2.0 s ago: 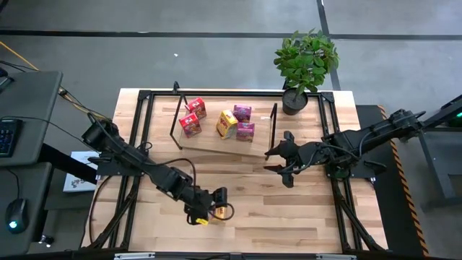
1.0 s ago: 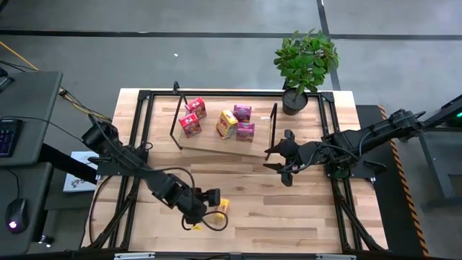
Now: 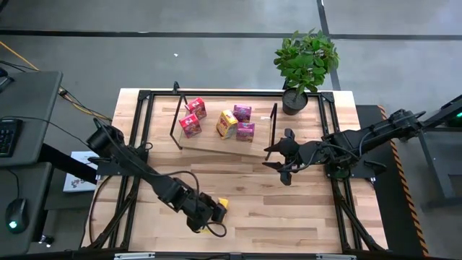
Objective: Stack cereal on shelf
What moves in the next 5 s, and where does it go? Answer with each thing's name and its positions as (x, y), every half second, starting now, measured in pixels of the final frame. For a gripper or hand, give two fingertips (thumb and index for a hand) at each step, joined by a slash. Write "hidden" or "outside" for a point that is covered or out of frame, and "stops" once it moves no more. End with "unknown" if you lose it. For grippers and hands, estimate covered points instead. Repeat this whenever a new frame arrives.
yellow cereal box: (220, 209) (221, 209) (225, 207) (237, 193) (237, 167) (235, 134) (226, 92) (221, 101) (217, 109) (215, 113) (216, 114)
robot's left gripper: (226, 211)/(216, 204) (229, 212)/(219, 205) (231, 209)/(223, 205) (233, 191)/(230, 193) (228, 157)/(226, 163) (228, 139)/(227, 144) (216, 90)/(217, 96) (207, 90)/(208, 95) (209, 99)/(210, 104) (208, 106)/(208, 110) (211, 106)/(210, 110)
robot's right gripper: (262, 163)/(264, 151) (262, 163)/(264, 151) (262, 163)/(264, 150) (262, 162)/(264, 150) (262, 160)/(264, 148) (262, 160)/(264, 147) (262, 156)/(264, 144) (262, 153)/(265, 141) (259, 157)/(262, 145) stops

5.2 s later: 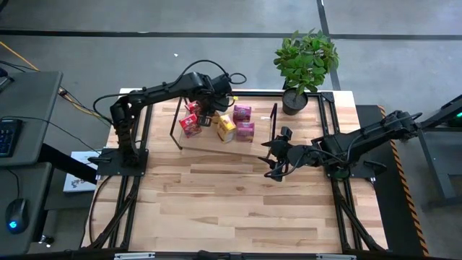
robot's left gripper: (212, 107)/(211, 111) (216, 107)/(213, 115) (216, 107)/(213, 114) (216, 107)/(212, 114) (218, 102)/(215, 110) (213, 84)/(214, 91) (185, 123)/(185, 123) (192, 140)/(192, 140) (192, 144)/(192, 144) (191, 142)/(191, 142) (203, 182)/(203, 182)
robot's right gripper: (258, 157)/(261, 145) (257, 157)/(260, 145) (257, 157)/(260, 145) (257, 157)/(260, 145) (257, 157)/(260, 145) (257, 157)/(260, 145) (257, 157)/(260, 145) (257, 157)/(260, 145) (257, 156)/(260, 144) (242, 139)/(246, 129) (225, 129)/(227, 124)

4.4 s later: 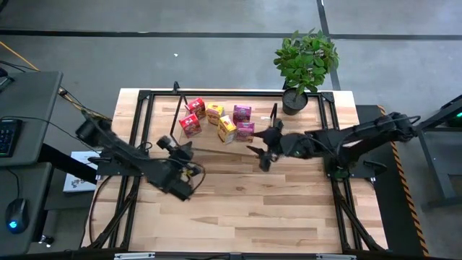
yellow cereal box: (227, 129) (227, 129) (227, 129) (226, 129) (226, 129) (222, 129) (217, 130) stops
robot's left gripper: (191, 141)/(191, 141) (202, 181)/(202, 181) (203, 175)/(203, 175) (203, 174)/(203, 174) (203, 174)/(203, 174) (203, 174)/(203, 174) (203, 174)/(203, 174) (203, 174)/(203, 174) (203, 174)/(203, 174) (203, 174)/(203, 174) (203, 167)/(203, 167)
robot's right gripper: (247, 146)/(252, 135) (228, 128)/(230, 124) (222, 131)/(231, 119) (222, 131)/(232, 119) (221, 131)/(231, 121) (221, 133)/(225, 126) (211, 133)/(213, 124) (212, 129)/(213, 121) (212, 132)/(213, 121) (211, 131)/(213, 117) (218, 128)/(219, 114)

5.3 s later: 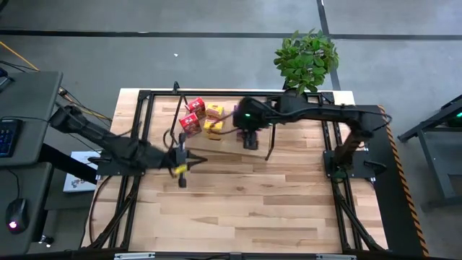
robot's left gripper: (208, 159)/(208, 159) (203, 133)/(203, 133) (201, 127)/(201, 127) (197, 128)/(197, 128) (190, 133)/(190, 133) (187, 135)/(187, 135) (189, 143)/(189, 143) stops
robot's right gripper: (237, 133)/(238, 123) (271, 128)/(272, 127) (286, 126)/(286, 126) (286, 128)/(286, 128) (287, 127)/(287, 127) (287, 126)/(287, 126) (287, 128)/(287, 128) (288, 130)/(288, 130) (285, 141)/(285, 141) (285, 155)/(285, 155) (285, 155)/(285, 155)

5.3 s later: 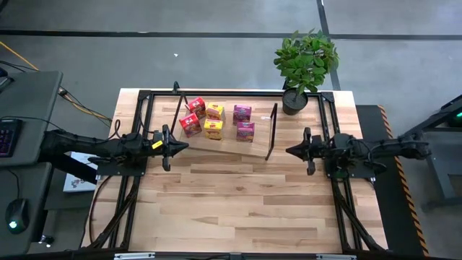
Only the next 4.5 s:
human hand: outside outside outside outside outside outside outside outside (0, 257)/(4, 245) (0, 238)/(5, 222)

